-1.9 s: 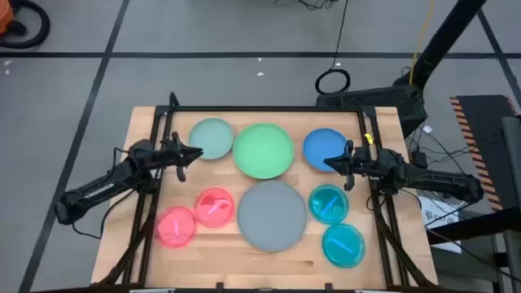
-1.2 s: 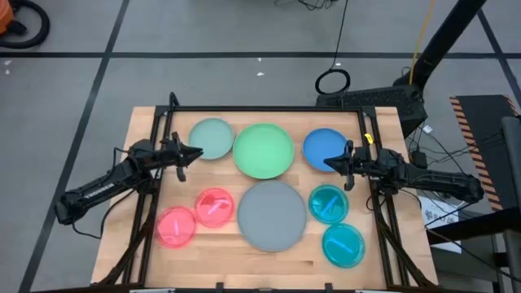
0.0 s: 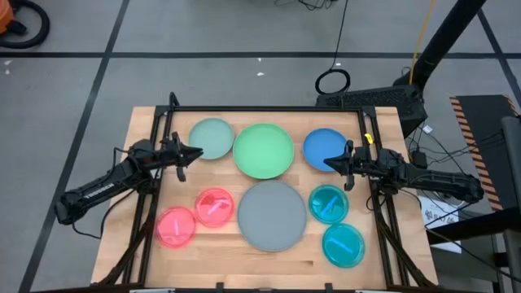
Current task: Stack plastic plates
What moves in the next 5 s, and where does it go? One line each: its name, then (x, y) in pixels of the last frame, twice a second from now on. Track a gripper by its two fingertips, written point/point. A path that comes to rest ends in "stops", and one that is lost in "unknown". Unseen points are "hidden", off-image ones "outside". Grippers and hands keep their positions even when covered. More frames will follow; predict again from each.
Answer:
robot's left gripper: (203, 150)/(204, 153) (203, 150)/(204, 153) (203, 150)/(204, 153) (203, 150)/(204, 153) (203, 150)/(204, 153) (203, 150)/(204, 153) (203, 150)/(204, 153) (197, 142)/(197, 144) (173, 138)/(173, 142) (204, 124)/(205, 128) (210, 119)/(211, 123)
robot's right gripper: (323, 162)/(323, 162) (323, 162)/(323, 162) (323, 162)/(323, 162) (323, 162)/(323, 162) (323, 162)/(323, 162) (323, 162)/(323, 162) (323, 162)/(323, 162) (326, 155)/(326, 155) (319, 142)/(319, 142) (317, 129)/(317, 129) (308, 151)/(308, 151)

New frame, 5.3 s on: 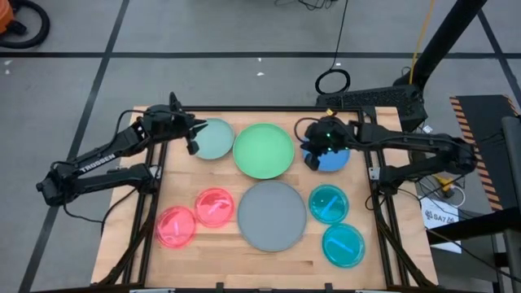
robot's right gripper: (299, 147)/(299, 147) (289, 160)/(289, 160) (276, 157)/(276, 157) (259, 158)/(259, 158) (262, 163)/(262, 162) (270, 187)/(270, 187) (274, 183)/(275, 182) (266, 177)/(268, 170) (267, 175)/(268, 169) (259, 175)/(261, 170) (260, 178)/(261, 172)

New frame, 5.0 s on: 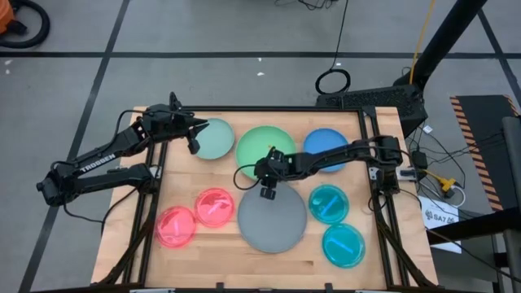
large green plate: (265, 153) (265, 153) (265, 155) (265, 155) (266, 153) (267, 149) (268, 148) (267, 152) (265, 173) (270, 198) (272, 202)
robot's right gripper: (260, 178)/(261, 172) (261, 178)/(262, 172) (262, 172)/(262, 172) (256, 175)/(257, 172) (255, 182)/(257, 174) (255, 176)/(257, 171) (256, 173)/(256, 173) (256, 173)/(256, 173) (261, 202)/(261, 202) (270, 225)/(270, 225) (269, 227)/(269, 227)

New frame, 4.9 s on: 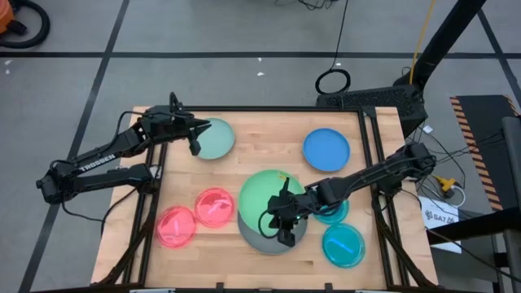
large green plate: (272, 201) (272, 205) (273, 212) (273, 214) (273, 214) (273, 214) (271, 207) (267, 190) (264, 171) (261, 151) (260, 143)
large gray plate: (273, 219) (273, 219) (273, 218) (273, 218) (273, 218) (273, 218) (271, 212) (267, 196) (264, 176) (261, 157) (260, 150)
robot's right gripper: (269, 227)/(269, 226) (266, 220)/(266, 220) (270, 211)/(270, 211) (269, 214)/(269, 214) (270, 218)/(270, 218) (282, 250)/(282, 250) (280, 249)/(280, 249) (275, 236)/(275, 236) (269, 210)/(269, 210) (267, 184)/(267, 184) (273, 179)/(273, 179)

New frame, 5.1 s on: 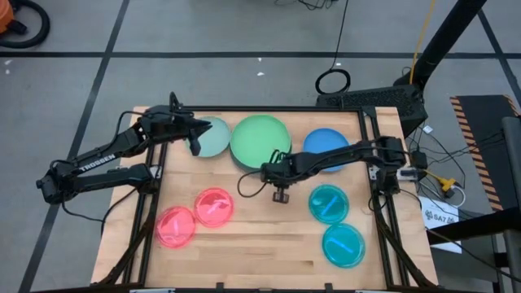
small blue plate: (326, 150) (326, 150) (326, 150) (326, 150) (326, 150) (326, 150) (327, 147) (328, 141) (306, 130) (276, 125) (263, 128)
robot's left gripper: (210, 123)/(212, 126) (214, 140)/(216, 142) (219, 148)/(220, 150) (222, 136)/(223, 139) (220, 122)/(222, 125) (220, 112)/(221, 115) stops
robot's right gripper: (276, 180)/(276, 180) (269, 162)/(269, 162) (272, 134)/(272, 134) (283, 138)/(283, 138) (301, 159)/(305, 156) (304, 157)/(309, 154) (305, 161)/(309, 158) (312, 157)/(312, 156) (297, 143)/(297, 142) (269, 144)/(269, 144) (261, 147)/(261, 147)

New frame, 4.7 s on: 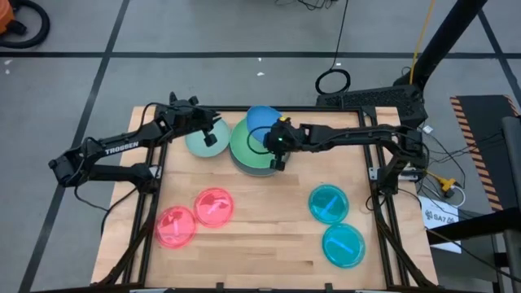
small blue plate: (267, 125) (260, 130) (260, 134) stops
robot's left gripper: (220, 114)/(221, 117) (220, 114)/(221, 117) (220, 114)/(221, 117) (220, 114)/(221, 117) (218, 119)/(220, 122) (214, 130)/(216, 133) (216, 155)/(217, 158) (206, 158)/(206, 161) (202, 155)/(202, 160) (208, 150)/(207, 159) (208, 152)/(208, 160)
robot's right gripper: (266, 145)/(266, 145) (262, 150)/(262, 150) (262, 152)/(262, 152) (261, 154)/(261, 148) (267, 155)/(267, 149) (274, 156)/(275, 150) (286, 142)/(288, 136) (291, 139)/(292, 132) stops

